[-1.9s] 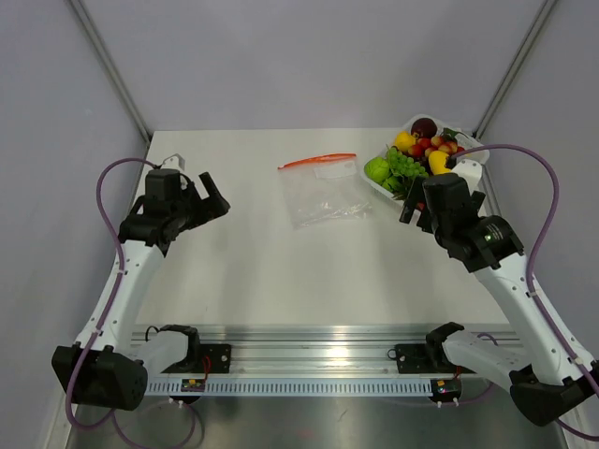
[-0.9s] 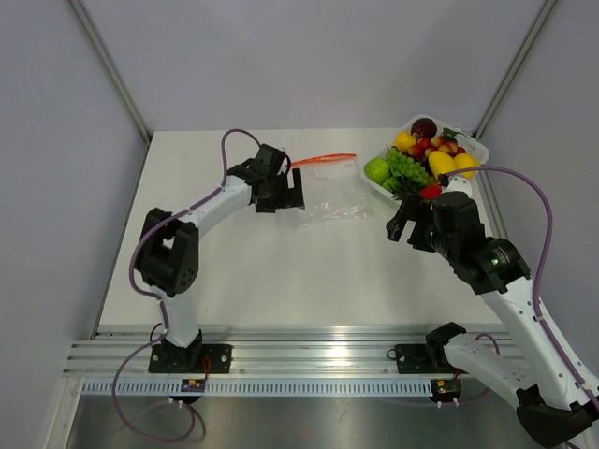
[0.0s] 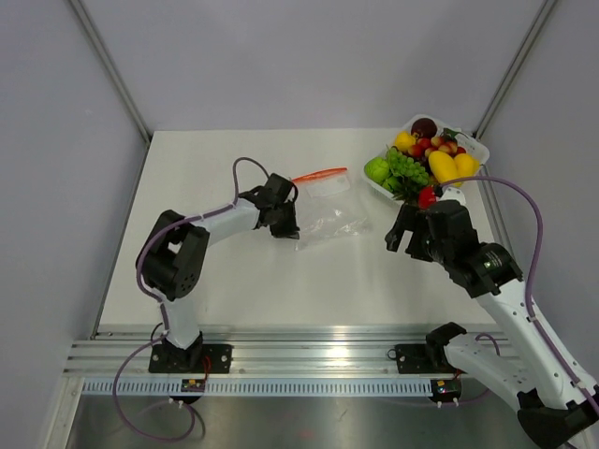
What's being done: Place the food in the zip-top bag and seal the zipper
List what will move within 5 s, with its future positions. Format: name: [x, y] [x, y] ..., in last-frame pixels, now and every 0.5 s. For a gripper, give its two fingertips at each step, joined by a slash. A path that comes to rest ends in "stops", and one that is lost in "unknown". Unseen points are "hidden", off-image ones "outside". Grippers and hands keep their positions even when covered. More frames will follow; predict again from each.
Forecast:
clear zip-top bag with orange zipper: [327, 207] [324, 218] [324, 221] [324, 222] [325, 224] [325, 227] [325, 227] [334, 236] [334, 250] [328, 263] [327, 263]
robot's left gripper: [298, 237]/[300, 236] [295, 228]/[320, 229] [295, 171]/[319, 174] [302, 193]/[320, 196] [311, 206]/[312, 206] [295, 201]/[317, 204] [291, 191]/[308, 192] [308, 211]/[308, 210] [303, 213]/[303, 213] [302, 226]/[302, 226] [304, 224]/[304, 224]
robot's right gripper: [388, 236]/[421, 244] [377, 236]/[409, 243] [383, 241]/[414, 249] [385, 245]/[417, 255] [386, 246]/[417, 257] [382, 249]/[413, 259] [382, 250]/[413, 260] [379, 248]/[409, 259] [353, 253]/[383, 261] [313, 217]/[337, 225] [306, 212]/[327, 219]

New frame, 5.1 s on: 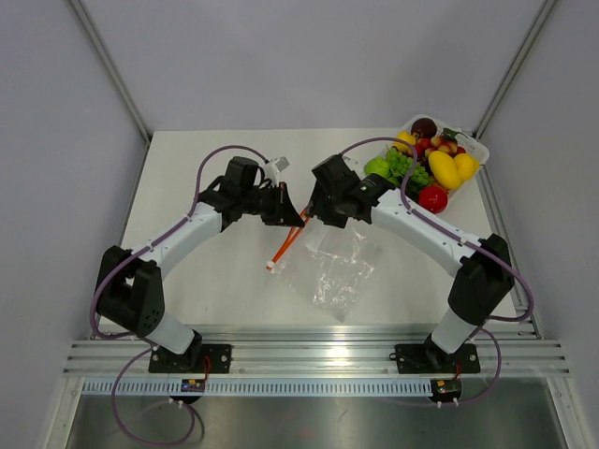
clear zip-top bag with orange zipper: [327, 263] [316, 257] [317, 259] [315, 264] [301, 266] [304, 260] [321, 252] [326, 251] [327, 249] [303, 240] [296, 240]
robot's left gripper: [305, 224]/[305, 224] [304, 222]/[304, 222] [303, 226]/[303, 226] [304, 229]/[304, 229] [302, 223]/[303, 223] [284, 211]/[303, 217] [269, 224]/[287, 227] [282, 226]/[295, 228] [296, 237]/[296, 237] [249, 165]/[250, 165] [272, 234]/[272, 234]
robot's right gripper: [308, 214]/[326, 221] [317, 222]/[319, 222] [310, 213]/[331, 221] [304, 214]/[323, 222] [310, 219]/[310, 219] [307, 217]/[307, 217] [311, 208]/[311, 208] [312, 211]/[312, 211] [312, 213]/[312, 213] [303, 210]/[303, 210] [311, 223]/[312, 223]

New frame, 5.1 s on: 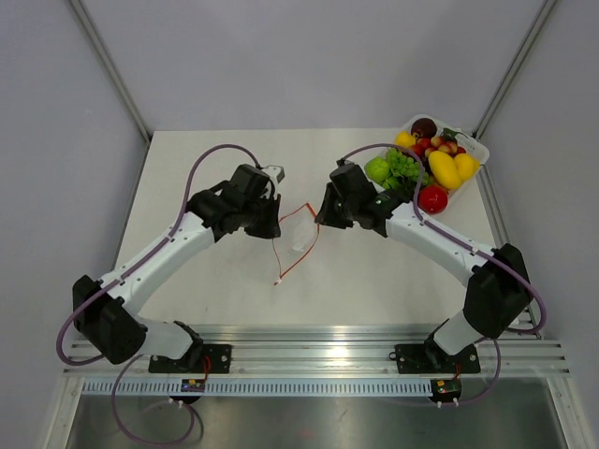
clear zip-top bag with orange zipper: [300, 243] [305, 234] [310, 225] [312, 224] [313, 225] [324, 223] [339, 216] [339, 215] [338, 216] [335, 217] [325, 219]
round red fruit: [432, 198] [432, 198] [432, 198] [432, 198] [433, 197] [433, 191] [417, 180] [377, 190] [365, 201] [365, 205] [359, 211]
robot's left gripper: [280, 233]/[280, 233] [309, 211]/[309, 211] [313, 210]/[313, 210] [315, 213]/[315, 213] [316, 214]/[316, 215] [329, 212]/[329, 212] [346, 207]/[346, 207] [347, 205]/[347, 205] [349, 202]/[349, 202] stops
robot's right gripper: [317, 220]/[323, 221] [361, 191]/[387, 201] [417, 190]/[447, 208] [420, 196]/[450, 210] [421, 197]/[445, 208] [425, 189]/[450, 201] [404, 180]/[428, 189] [359, 192]/[382, 196] [354, 206]/[377, 210] [354, 208]/[378, 213] [347, 215]/[370, 218]

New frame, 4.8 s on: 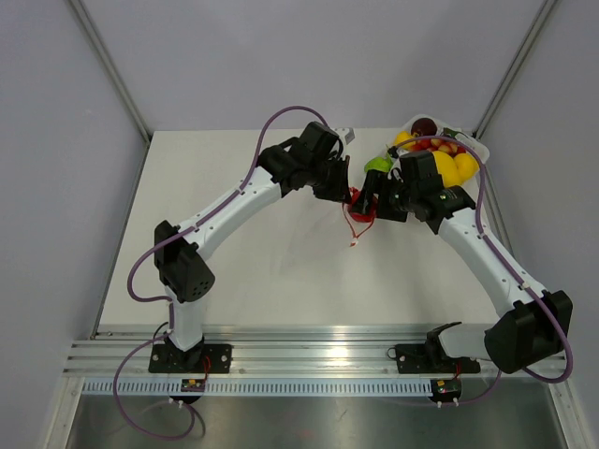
clear zip-top bag with orange zipper: [334, 218] [317, 221] [330, 219] [336, 219] [337, 221] [338, 222] [337, 221] [331, 221] [316, 198] [321, 216] [322, 224]
round red fruit: [363, 207] [354, 216] [352, 217] [351, 219] [336, 217] [326, 215] [325, 214] [322, 214] [300, 197] [306, 227] [307, 237]
robot's left gripper: [351, 201]/[351, 201] [351, 199]/[351, 199] [350, 202]/[350, 202] [351, 201]/[351, 201] [351, 202]/[351, 202] [347, 207]/[347, 207] [345, 206]/[345, 206] [334, 208]/[334, 208] [312, 185]/[312, 185] [318, 200]/[318, 200] [318, 200]/[318, 200]
robot's right gripper: [352, 210]/[375, 214] [343, 220]/[366, 222] [343, 221]/[365, 223] [343, 221]/[365, 223] [342, 220]/[365, 223] [358, 208]/[385, 212] [363, 227]/[382, 231] [360, 232]/[360, 232] [339, 202]/[339, 202] [338, 208]/[359, 212] [372, 194]/[404, 200]

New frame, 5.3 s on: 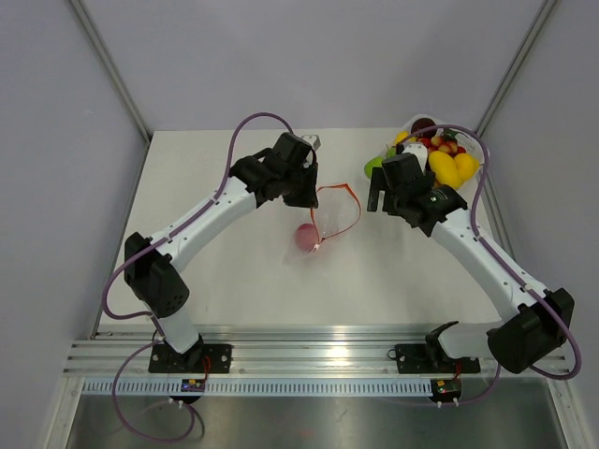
clear zip-top bag with orange zipper: [323, 224] [324, 225] [324, 225] [324, 226] [324, 226] [324, 227] [324, 227] [328, 220] [332, 215] [334, 211] [333, 210]
round red fruit: [307, 238] [308, 237] [307, 236] [307, 235] [308, 234] [308, 233] [308, 233] [310, 229] [313, 222] [315, 217] [315, 215]
bunch of green grapes: [405, 165] hidden [405, 165] hidden hidden [402, 164] [410, 165] [414, 162] [409, 160] [381, 179] [357, 201]
robot's left gripper: [317, 205]/[317, 205] [319, 208]/[319, 208] [320, 208]/[320, 208] [322, 207]/[322, 207] [323, 209]/[323, 209] [324, 210]/[324, 210] [324, 213]/[324, 213] [328, 206]/[328, 206] [346, 196]/[346, 196] stops
robot's right gripper: [376, 201]/[411, 204] [381, 195]/[415, 193] [394, 189]/[426, 190] [392, 176]/[419, 171] [401, 170]/[421, 166] [411, 172]/[415, 171] [425, 170]/[425, 170] [429, 167]/[429, 167] [425, 161]/[425, 161] [378, 182]/[378, 182] [366, 203]/[366, 203]

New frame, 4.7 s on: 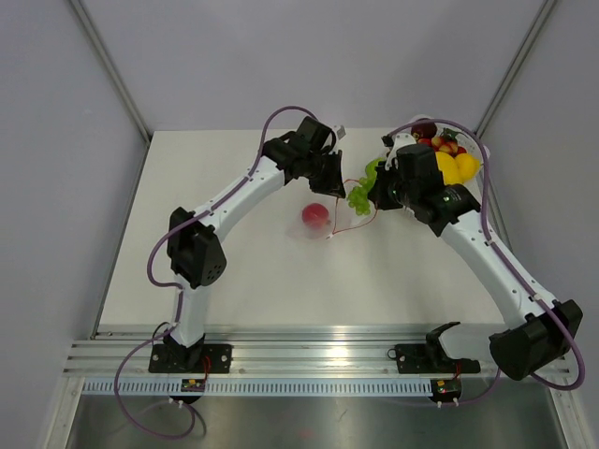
clear zip-top bag with orange zipper: [333, 210] [333, 210] [337, 215] [340, 219] [341, 217] [345, 207] [333, 216] [331, 216] [324, 220] stops
round red fruit: [315, 216] [315, 215] [321, 218] [324, 221] [327, 221] [341, 220] [313, 223] [304, 226] [295, 226] stops
bunch of green grapes: [363, 195] [353, 206] [347, 219] [342, 229] [341, 230] [349, 228] [327, 231] [321, 229] [315, 231] stops
robot's left gripper: [345, 196]/[345, 196] [347, 194]/[347, 194] [340, 186]/[340, 186] [342, 189]/[343, 189] [341, 190]/[341, 190] [340, 187]/[340, 187] [331, 189]/[331, 189] [327, 196]/[327, 196] [322, 199]/[322, 199] [319, 202]/[319, 202] [318, 201]/[318, 201]
robot's right gripper: [371, 195]/[371, 195] [357, 207]/[357, 207] [335, 217]/[354, 213] [350, 196]/[379, 193] [362, 220]/[389, 221] [365, 205]/[365, 205] [357, 208]/[375, 208] [372, 190]/[399, 193] [376, 181]/[407, 186] [376, 177]/[406, 183] [370, 168]/[400, 173]

